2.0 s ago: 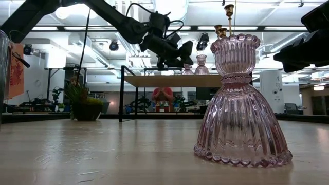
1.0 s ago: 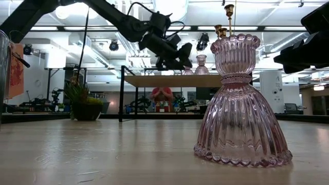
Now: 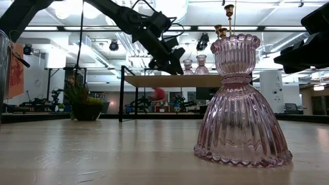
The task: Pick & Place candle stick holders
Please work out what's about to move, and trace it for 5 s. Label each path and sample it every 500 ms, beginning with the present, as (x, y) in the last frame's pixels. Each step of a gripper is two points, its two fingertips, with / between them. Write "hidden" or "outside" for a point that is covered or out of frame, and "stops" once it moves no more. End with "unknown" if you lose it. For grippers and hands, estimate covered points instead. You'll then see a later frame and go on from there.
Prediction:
pink ribbed glass candlestick holder: (188, 70) (189, 70) (190, 70) (191, 70) (194, 70) (197, 70) stops
robot's left gripper: (177, 74)/(183, 73) (175, 79)/(180, 79) (175, 76)/(180, 76) (178, 79)/(183, 79) (183, 78)/(187, 77) (187, 76)/(191, 75) (188, 72)/(192, 70) (189, 61)/(191, 58) (189, 37)/(189, 28) (173, 39)/(171, 15) (198, 93)/(202, 77)

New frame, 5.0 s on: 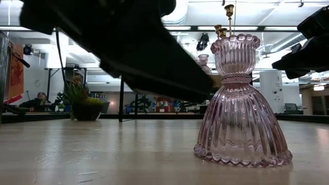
pink ribbed glass candlestick holder: (242, 105) (251, 105) (259, 106) (292, 104) (301, 103) (302, 104) (297, 98) (267, 62) (231, 50) (209, 49) (207, 54)
robot's left gripper: (198, 93)/(202, 77) (247, 55)/(265, 29) (245, 60)/(261, 40) (263, 91)/(278, 84) (275, 74)/(296, 58) (303, 73)/outside (306, 83)/(327, 76) (273, 57)/(284, 50) (224, 35)/(230, 30) (207, 46)/(213, 43) (207, 51)/(212, 48)

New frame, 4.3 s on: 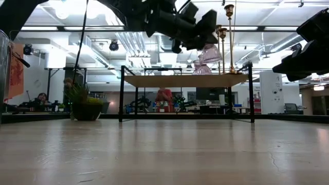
pink ribbed glass candlestick holder: (210, 47) (208, 52) (206, 57) (205, 61) stops
robot's left gripper: (211, 43)/(218, 40) (207, 47)/(213, 45) (209, 54)/(215, 52) (206, 59)/(212, 58) (204, 62)/(212, 59) (202, 57)/(211, 55) (200, 52)/(207, 49) (191, 13)/(191, 11) outside (82, 12)/(80, 11) (70, 19)/(68, 18)
robot's right gripper: (274, 69)/(274, 69) (274, 69)/(274, 69) (274, 69)/(274, 69) (274, 69)/(274, 69) (274, 69)/(274, 69) (274, 69)/(274, 69) (275, 76)/(275, 76) (275, 79)/(275, 79) (274, 78)/(274, 78) (272, 67)/(272, 67) (285, 36)/(285, 36)

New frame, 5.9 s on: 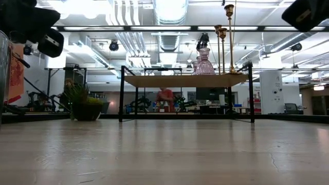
candle jar with orange label: hidden hidden hidden hidden hidden hidden hidden hidden (326, 63) (296, 57) (246, 49)
robot's right gripper: (324, 16)/(317, 20) outside outside outside outside outside outside outside outside (308, 33)/(305, 34) (251, 30)/(250, 30)

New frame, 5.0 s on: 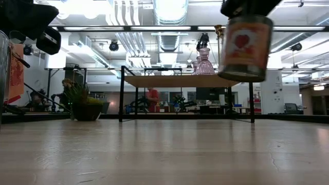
candle jar with orange label: (246, 49) (219, 43) (193, 42) (175, 43) (172, 46) (176, 54) (180, 63) (183, 64) stops
robot's right gripper: (251, 30)/(250, 30) (219, 29)/(219, 29) (198, 20)/(198, 20) (178, 31)/(178, 31) (177, 31)/(177, 31) (178, 47)/(179, 47) (180, 52)/(182, 52) (181, 51)/(182, 51) (179, 47)/(179, 47) (180, 47)/(180, 47) (181, 58)/(181, 58)

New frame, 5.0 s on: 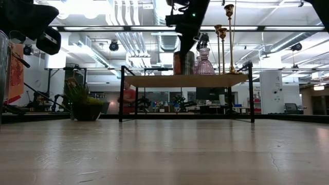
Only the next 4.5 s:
robot's right gripper: (181, 58)/(181, 58) (182, 60)/(182, 60) (181, 64)/(181, 64) (178, 63)/(178, 63) (184, 66)/(184, 66) (181, 65)/(181, 65) (178, 63)/(178, 63) (174, 29)/(174, 29) outside (269, 5)/(269, 5)

